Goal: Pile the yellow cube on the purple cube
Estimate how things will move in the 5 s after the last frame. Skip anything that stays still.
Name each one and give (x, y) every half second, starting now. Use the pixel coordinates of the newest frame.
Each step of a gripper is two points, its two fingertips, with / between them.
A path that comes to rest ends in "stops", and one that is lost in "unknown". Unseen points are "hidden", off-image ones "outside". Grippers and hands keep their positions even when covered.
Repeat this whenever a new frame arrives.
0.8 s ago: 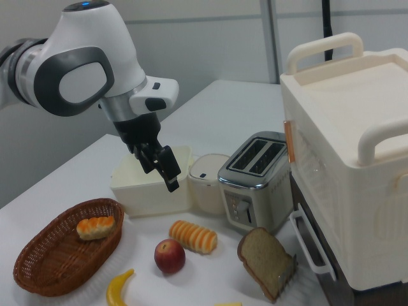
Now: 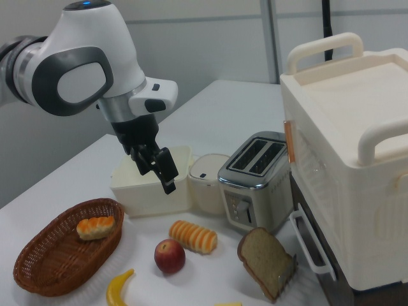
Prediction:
yellow cube: (228, 305) (228, 305) (228, 305) (228, 305) (228, 305) (228, 305) hidden hidden hidden (240, 298) hidden
gripper: (171, 191)/(148, 174) (163, 204)/(142, 185) (181, 251)/(171, 222) (213, 291)/(210, 256) outside/(227, 280) outside/(231, 297) outside/(233, 305) outside outside (239, 304)/(238, 280) outside

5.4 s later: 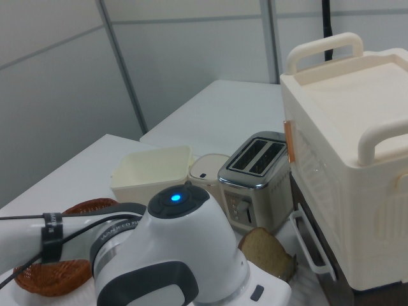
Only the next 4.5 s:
gripper: outside outside outside outside outside outside (245, 275)/(228, 238) (167, 195)/(149, 176) (149, 188)/(131, 172) (155, 190)/(136, 174)

